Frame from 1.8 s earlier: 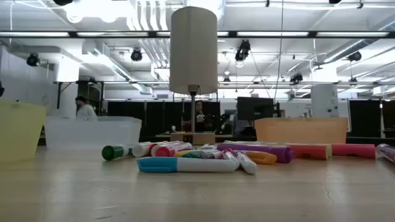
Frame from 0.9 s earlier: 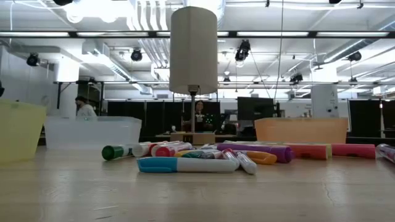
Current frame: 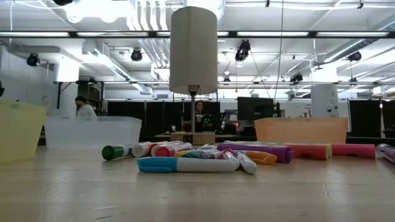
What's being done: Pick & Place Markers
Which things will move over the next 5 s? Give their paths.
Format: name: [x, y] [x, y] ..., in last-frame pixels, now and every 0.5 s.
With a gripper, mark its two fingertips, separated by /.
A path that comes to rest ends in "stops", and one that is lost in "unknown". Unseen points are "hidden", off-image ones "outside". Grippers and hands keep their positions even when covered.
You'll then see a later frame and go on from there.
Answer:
purple marker with white label: [391, 154] [391, 154] [391, 154] [391, 154] [391, 154] [391, 154] [391, 154] [391, 154] [392, 155] [390, 156] [379, 142]
robot's right gripper: outside outside outside outside outside outside/[393, 109] outside/[385, 135] outside/[390, 149] outside/[389, 155] outside/[371, 164] [388, 161]/[378, 160]

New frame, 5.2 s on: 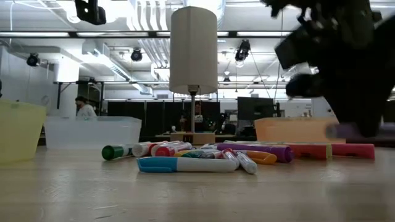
purple marker with white label: [372, 131] [338, 84] [321, 99] [304, 114] hidden hidden hidden hidden hidden hidden hidden
robot's right gripper: [364, 134]/[357, 135] [292, 47]/[291, 48] [284, 73]/[284, 73] [290, 115]/[289, 114] [286, 126]/[285, 125] [269, 107]/[270, 106] [247, 56]/[250, 66] [262, 72]/[264, 80] [291, 118]/[295, 122] [300, 141]/[305, 142] [295, 144]/[300, 146]

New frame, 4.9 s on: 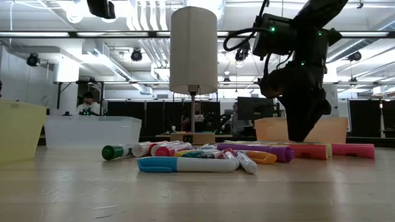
blue highlighter: hidden [292, 146] [293, 146] [283, 119] [278, 100] [288, 112] [293, 121] hidden hidden hidden hidden
robot's right gripper: [292, 141]/[297, 144] [302, 150]/[306, 151] [304, 153]/[306, 153] [287, 128]/[288, 129] [291, 96]/[291, 96] [301, 114]/[302, 114] [305, 127]/[305, 126] [284, 112]/[287, 112] [231, 69]/[234, 75] [223, 75]/[229, 86] [225, 120]/[233, 124]

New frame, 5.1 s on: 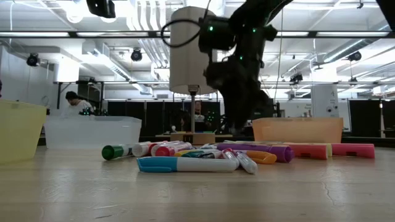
teal highlighter: [252, 144] [252, 144] [248, 135] [247, 96] [267, 85] [288, 95] [307, 117] hidden hidden hidden hidden
robot's right gripper: [229, 128]/[237, 131] [240, 153]/[247, 153] [235, 140]/[237, 140] [239, 90]/[241, 90] [262, 75]/[264, 75] [292, 105]/[292, 104] [304, 124]/[303, 123] [302, 125]/[301, 123] [287, 117]/[287, 116] [263, 99]/[265, 99] [250, 94]/[252, 94]

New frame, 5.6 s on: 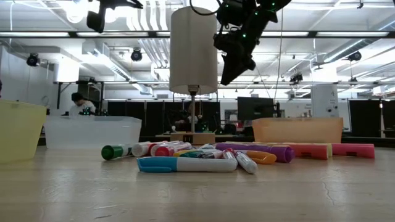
yellow highlighter: [294, 149] [294, 149] [294, 149] [294, 149] [294, 149] [294, 149] [290, 149] [292, 149] [290, 149] [265, 114] [284, 100]
robot's left gripper: [141, 4]/[141, 4] [145, 0]/[145, 0] outside outside outside outside outside outside outside outside outside
robot's right gripper: [222, 85]/[224, 85] [226, 84]/[227, 86] [220, 69]/[222, 72] [234, 76]/[244, 83] [269, 108]/[275, 111] [277, 129]/[283, 132] [273, 142]/[277, 144] [278, 152]/[281, 153] [275, 154]/[278, 154] [254, 117]/[256, 118] [278, 99]/[279, 99]

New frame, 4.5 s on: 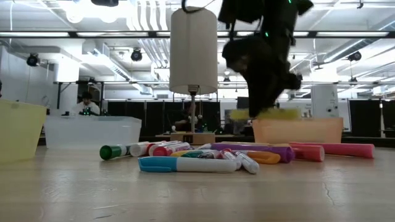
yellow highlighter: [265, 114] [284, 100] [292, 109] hidden hidden hidden hidden hidden hidden hidden hidden
amber highlighter: [256, 148] [256, 148] [256, 148] [256, 148] [256, 148] [256, 148] [256, 148] [256, 148] [282, 151] [327, 154] [328, 155]
robot's right gripper: [254, 117]/[256, 118] [278, 99]/[279, 99] [288, 117]/[289, 115] [287, 119]/[288, 116] [250, 88]/[254, 91] [210, 68]/[217, 75] [214, 120]/[225, 125] [219, 130]/[226, 133] [228, 155]/[235, 156] [255, 127]/[260, 127] [274, 136]/[280, 134]

